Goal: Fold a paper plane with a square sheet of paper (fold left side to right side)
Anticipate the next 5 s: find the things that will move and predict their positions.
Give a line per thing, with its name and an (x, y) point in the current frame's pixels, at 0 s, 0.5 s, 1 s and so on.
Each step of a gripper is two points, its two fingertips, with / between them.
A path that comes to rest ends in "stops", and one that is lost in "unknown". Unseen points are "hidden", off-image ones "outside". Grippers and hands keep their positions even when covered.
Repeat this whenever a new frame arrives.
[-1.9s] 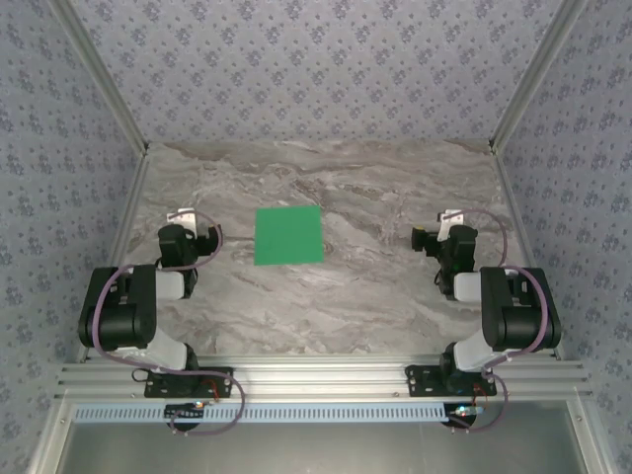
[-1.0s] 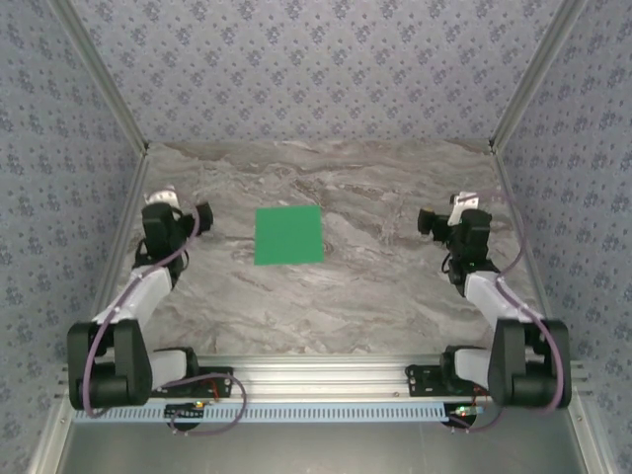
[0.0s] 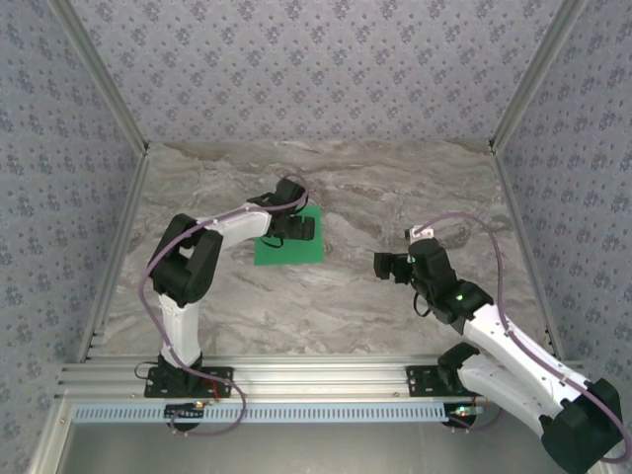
green paper sheet: (288, 235) (299, 243) (307, 261) (311, 272) (311, 272) (311, 271) (311, 270) (310, 268) (320, 251) (327, 237) (324, 237)
robot's left gripper: (275, 229)/(306, 231) (286, 242)/(317, 245) (300, 266)/(332, 272) (286, 271)/(320, 272) (280, 290)/(308, 284) (279, 291)/(307, 284) (280, 290)/(306, 284) (267, 280)/(290, 269) (250, 255)/(264, 243) (270, 229)/(278, 235) (296, 235)/(299, 245)
robot's right gripper: (381, 255)/(416, 253) (381, 257)/(417, 255) (381, 258)/(417, 257) (372, 265)/(407, 263) (329, 239)/(361, 237) (318, 247)/(350, 245) (304, 264)/(333, 259) (317, 269)/(325, 268) (324, 251)/(326, 251) (336, 237)/(337, 235) (330, 243)/(331, 241)

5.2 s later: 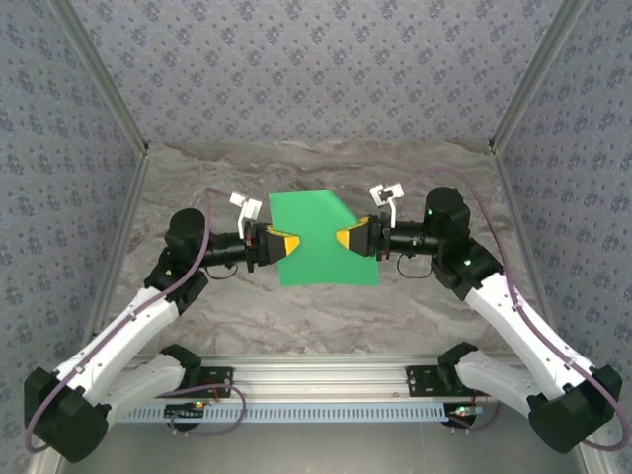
green paper sheet: (322, 239) (320, 268) (313, 286) (313, 286) (321, 285) (323, 284) stops
robot's left gripper: (298, 238)/(299, 240) (300, 264)/(300, 264) (290, 290)/(290, 290) (291, 283)/(296, 282) (301, 275)/(313, 272) (314, 274)/(324, 271) (319, 273)/(322, 272) (314, 272)/(319, 270) (301, 281)/(316, 278) stops
robot's right gripper: (336, 236)/(338, 233) (352, 247)/(370, 242) (347, 276)/(352, 276) (337, 286)/(342, 286) (336, 285)/(341, 286) (337, 263)/(346, 266) (324, 267)/(332, 270) (328, 271)/(328, 271) (338, 274)/(338, 274) (337, 275)/(339, 275) (343, 266)/(356, 268)

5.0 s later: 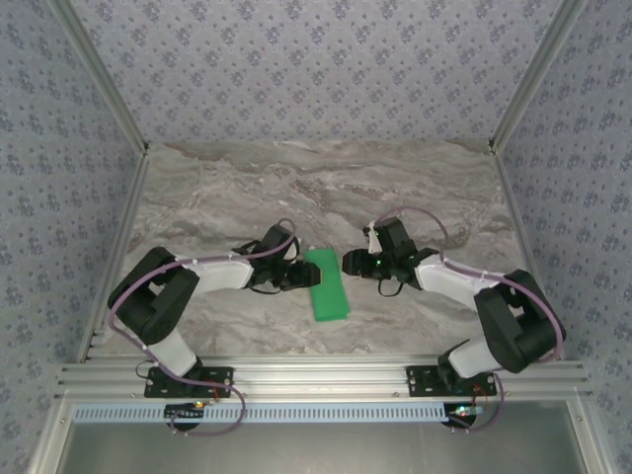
robot's right gripper: (343, 266)/(356, 268) (363, 263)/(380, 266) (367, 264)/(384, 266) (368, 265)/(385, 268) (368, 265)/(385, 268) (367, 266)/(384, 269) (365, 266)/(382, 269) (345, 277)/(345, 277) (335, 281)/(335, 281) stops

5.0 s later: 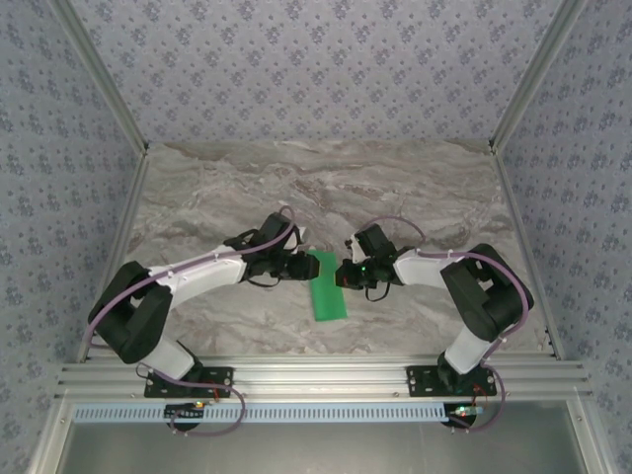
robot's left gripper: (307, 272)/(317, 272) (325, 280)/(330, 279) (319, 288)/(324, 287) (309, 290)/(314, 290) (308, 277)/(313, 276) (315, 277)/(319, 276) (314, 278)/(318, 277) (299, 266)/(303, 265) (318, 265)/(322, 264) (316, 264)/(320, 264) (311, 259)/(315, 258)

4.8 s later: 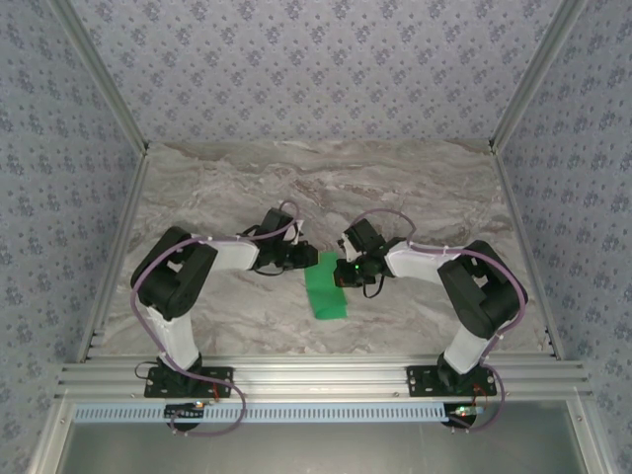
robot's left gripper: (312, 260)/(317, 260) (308, 256)/(312, 255) (292, 241)/(296, 240) (318, 273)/(322, 272) (320, 276)/(324, 275) (320, 275)/(324, 275) (320, 275)/(324, 275) (315, 274)/(322, 273) (320, 286)/(326, 285) (324, 294)/(329, 293) (328, 304)/(333, 304)
robot's right gripper: (338, 283)/(338, 283) (338, 284)/(338, 284) (337, 283)/(337, 283) (337, 283)/(337, 283) (337, 283)/(337, 283) (335, 264)/(335, 264) (329, 265)/(329, 265) stops

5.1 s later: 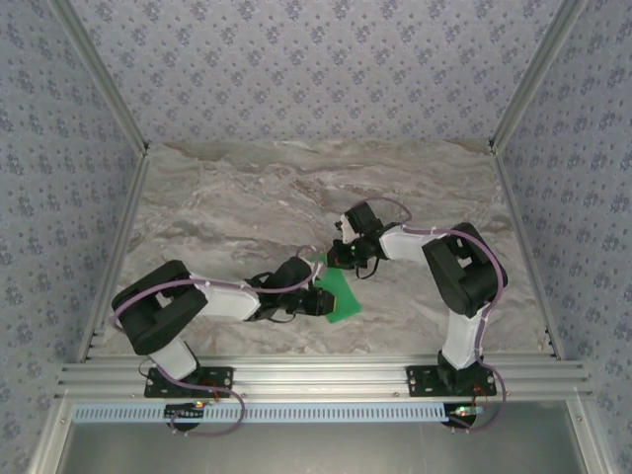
robot's left gripper: (328, 305)/(334, 305) (332, 313)/(338, 314) (335, 320)/(340, 321) (328, 327)/(333, 328) (290, 284)/(296, 282) (324, 282)/(330, 281) (338, 291)/(344, 291) (338, 292)/(343, 291) (336, 278)/(341, 277) (330, 257)/(335, 255) (330, 255)/(335, 253)
robot's right gripper: (328, 266)/(328, 266) (328, 266)/(328, 266) (328, 266)/(328, 266) (329, 266)/(329, 266) (346, 269)/(346, 269) (341, 260)/(342, 260) (352, 280)/(352, 280) (346, 314)/(346, 314) (346, 314)/(346, 314) (348, 312)/(348, 312) (351, 311)/(351, 311)

